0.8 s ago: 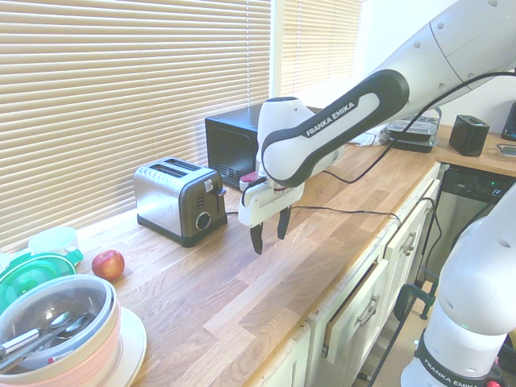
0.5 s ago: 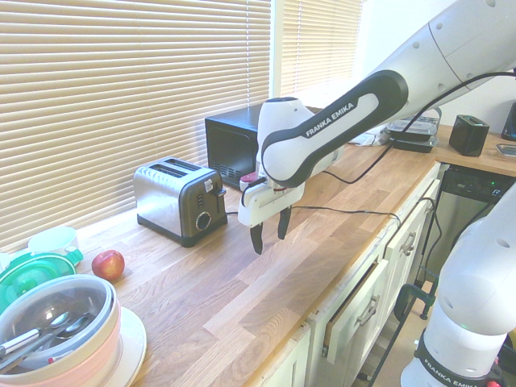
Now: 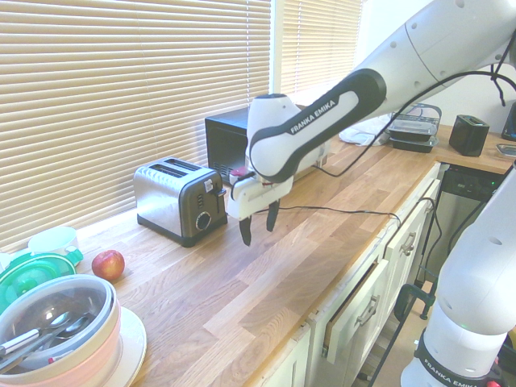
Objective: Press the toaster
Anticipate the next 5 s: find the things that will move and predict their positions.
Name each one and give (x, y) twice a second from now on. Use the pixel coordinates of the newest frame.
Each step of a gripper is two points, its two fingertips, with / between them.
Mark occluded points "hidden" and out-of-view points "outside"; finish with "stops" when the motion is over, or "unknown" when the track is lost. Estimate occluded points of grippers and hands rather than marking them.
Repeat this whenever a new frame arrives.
robot gripper: (248, 245)/(270, 231) (226, 202)/(247, 188) (218, 193)/(237, 179) (213, 188)/(232, 175) (209, 185)/(227, 173) (214, 185)/(225, 177) (218, 185)/(220, 183) (218, 190)/(220, 188) (218, 195)/(221, 194) (217, 201)/(219, 200) (217, 202)/(220, 200)

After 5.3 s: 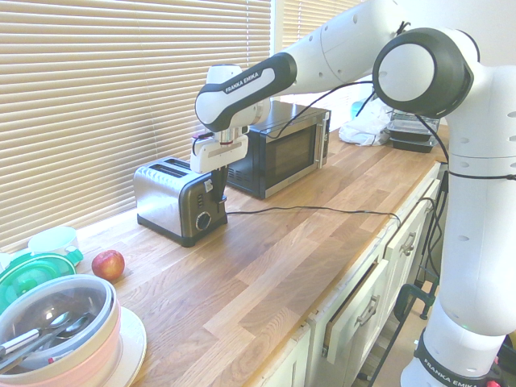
robot gripper: (218, 202)/(221, 200) (219, 204)/(221, 202) (220, 208)/(223, 207) (220, 210)/(223, 209) (227, 208)/(229, 206) (244, 207)/(246, 205) (262, 220)/(265, 218) (268, 240)/(270, 239) (268, 245)/(272, 241) (263, 252)/(272, 241) (262, 254)/(276, 237)

